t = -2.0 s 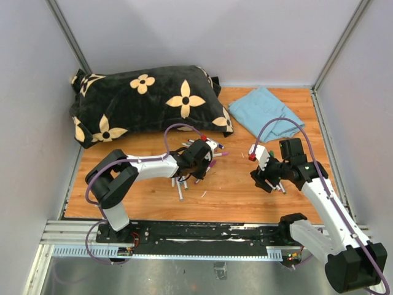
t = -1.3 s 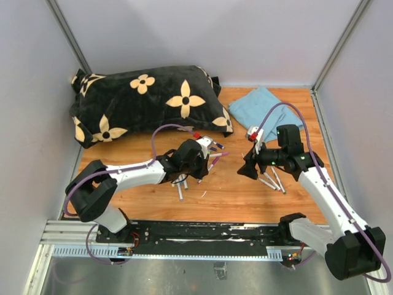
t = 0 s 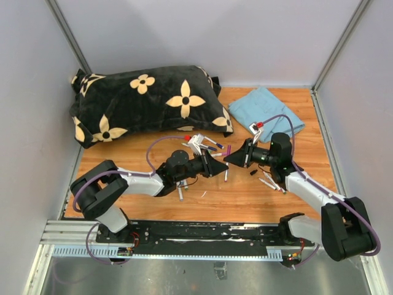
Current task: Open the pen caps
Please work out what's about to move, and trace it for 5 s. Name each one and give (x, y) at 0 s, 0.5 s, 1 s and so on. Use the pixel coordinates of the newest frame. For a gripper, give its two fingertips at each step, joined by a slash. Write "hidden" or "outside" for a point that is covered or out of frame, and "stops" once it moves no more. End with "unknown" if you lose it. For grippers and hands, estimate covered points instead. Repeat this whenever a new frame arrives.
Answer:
white marker body with purple tip: (227, 165) (231, 165) (235, 177) stops
purple pen cap: (228, 150) (230, 150) (231, 165) stops
robot's left gripper: (227, 166)/(228, 166) (215, 171)/(221, 175) (200, 166)/(204, 181) (200, 166)/(203, 181) (199, 164)/(202, 179) (201, 166)/(204, 180) (201, 166)/(204, 178) (206, 164)/(211, 174) (214, 160)/(218, 167) (225, 161)/(228, 166) (233, 164)/(234, 166)
robot's right gripper: (225, 158)/(225, 157) (227, 159)/(227, 157) (230, 173)/(230, 171) stops

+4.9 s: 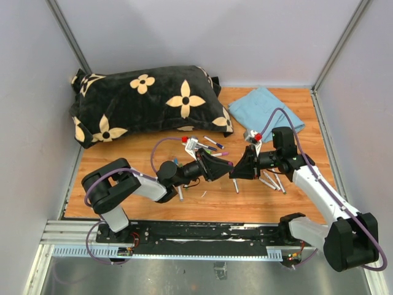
white marker body with purple tip: (235, 179) (230, 178) (230, 173) (230, 173) (236, 176) (253, 180) (262, 186) stops
purple pen cap: (232, 167) (226, 165) (224, 159) (194, 126) (176, 128) (177, 154) (180, 162) (187, 165) (191, 166) (198, 168) (205, 175)
robot's left gripper: (233, 164)/(234, 166) (228, 164)/(228, 164) (225, 156)/(225, 156) (201, 128)/(202, 128) (178, 125)/(178, 125) (177, 155)/(177, 155) (182, 160)/(182, 161) (188, 162)/(188, 162) (191, 163)/(191, 163) (200, 166)/(200, 166) (207, 173)/(207, 173)
robot's right gripper: (229, 175)/(229, 174) (229, 179)/(229, 171) (226, 178)/(225, 173) (226, 175)/(226, 174) (231, 177)/(231, 175) (255, 184)/(255, 182) (264, 190)/(265, 188) (263, 194)/(264, 192) (264, 192)/(266, 189) (263, 189)/(265, 186) (261, 189)/(266, 182)

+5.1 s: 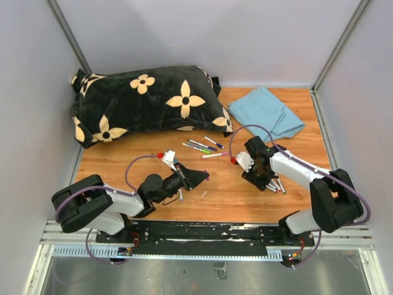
purple pen cap: (206, 176) (220, 175) (237, 172) hidden (249, 169) stops
robot's left gripper: (208, 173)/(208, 173) (222, 174)/(222, 174) (238, 170)/(239, 170) (245, 168)/(245, 168) (239, 168)/(246, 167) (222, 164)/(230, 165) (185, 172)/(198, 177) (167, 177)/(184, 181) (167, 174)/(173, 174) (169, 171)/(174, 172) (171, 171)/(176, 172)
robot's right gripper: (261, 189)/(265, 182) (260, 186)/(266, 177) (267, 178)/(275, 170) (269, 175)/(277, 168) (269, 175)/(277, 167) (267, 174)/(276, 166) (262, 178)/(270, 168) stops

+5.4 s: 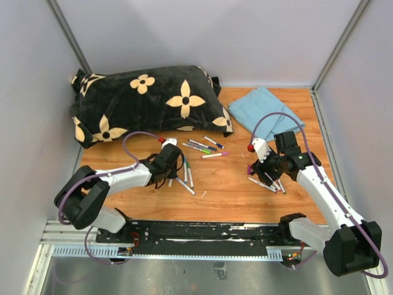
white marker body with peach tip: (172, 175) (172, 175) (172, 171) (187, 170) (205, 164) (215, 159) (222, 156) (229, 154) (235, 153) (241, 152) (249, 151)
peach pen cap: hidden hidden (174, 158) (189, 156) (205, 149) (213, 145) (220, 142) (227, 140) (233, 139) (239, 138) (248, 137)
robot's left gripper: (170, 171)/(175, 171) (174, 169)/(175, 169) (172, 164)/(172, 164) (189, 163)/(189, 164) (205, 156)/(205, 156) (216, 150)/(217, 151) (210, 148)/(216, 152) (178, 146)/(193, 156) (173, 159)/(190, 169) (170, 155)/(186, 163) (173, 156)/(188, 165)
robot's right gripper: (260, 179)/(269, 168) (260, 180)/(268, 169) (252, 180)/(258, 168) (222, 163)/(229, 150) (211, 174)/(214, 161) (210, 172)/(211, 167) (214, 167)/(214, 166) (223, 165)/(223, 163) (230, 164)/(230, 162) (234, 164)/(234, 162) (243, 160)/(243, 158)

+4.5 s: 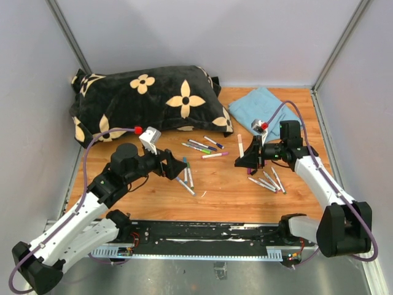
white marker body with peach tip: (241, 152) (250, 151) (258, 150) (262, 150) (263, 150) (263, 152) (260, 155) (261, 156) (261, 156) (263, 157) (264, 158)
peach pen cap: (239, 138) (249, 137) (258, 136) (263, 136) (264, 136) (263, 138) (259, 141) (259, 143) (260, 143) stops
robot's left gripper: (170, 155)/(186, 164) (173, 156)/(188, 165) (173, 154)/(188, 161) (173, 157)/(187, 164) (173, 158)/(186, 167) (173, 159)/(186, 168) (177, 163)/(190, 169) (178, 163)/(190, 169) (174, 169)/(187, 175) (174, 162)/(187, 169) (174, 163)/(188, 171)
robot's right gripper: (235, 163)/(235, 162) (243, 159)/(244, 157) (251, 159)/(252, 157) (251, 161)/(252, 160) (255, 161)/(256, 160) (252, 162)/(253, 161) (251, 167)/(252, 165) (254, 168)/(254, 167) (254, 168)/(254, 167) (256, 168)/(256, 166) (258, 168)/(259, 167)

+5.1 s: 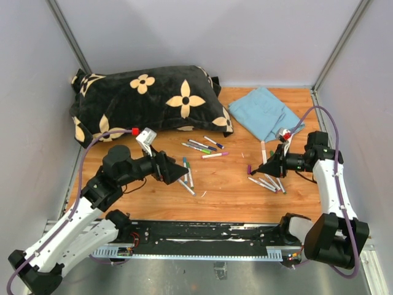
white marker body with peach tip: (265, 159) (252, 163) (237, 169) (230, 174) (228, 177) (228, 178) (231, 180) (238, 182) (244, 183) (251, 185) (257, 189)
peach pen cap: (263, 145) (248, 151) (230, 158) (222, 164) (219, 167) (219, 168) (215, 165) (202, 156) (188, 147) (183, 151) (184, 163)
robot's left gripper: (175, 161)/(188, 169) (177, 164)/(184, 176) (187, 161)/(192, 175) (212, 165)/(215, 174) (220, 164)/(222, 171) (222, 167)/(223, 168) (224, 169)/(224, 169) (224, 165)/(224, 166) (195, 123)/(195, 124) (185, 150)/(185, 151) (187, 163)/(187, 163)
robot's right gripper: (258, 169)/(259, 167) (247, 173)/(247, 171) (235, 179)/(235, 177) (229, 186)/(229, 183) (227, 189)/(227, 187) (228, 193)/(227, 180) (225, 183)/(225, 179) (225, 181)/(225, 180) (231, 182)/(231, 181) (255, 190)/(255, 188) (258, 194)/(260, 189)

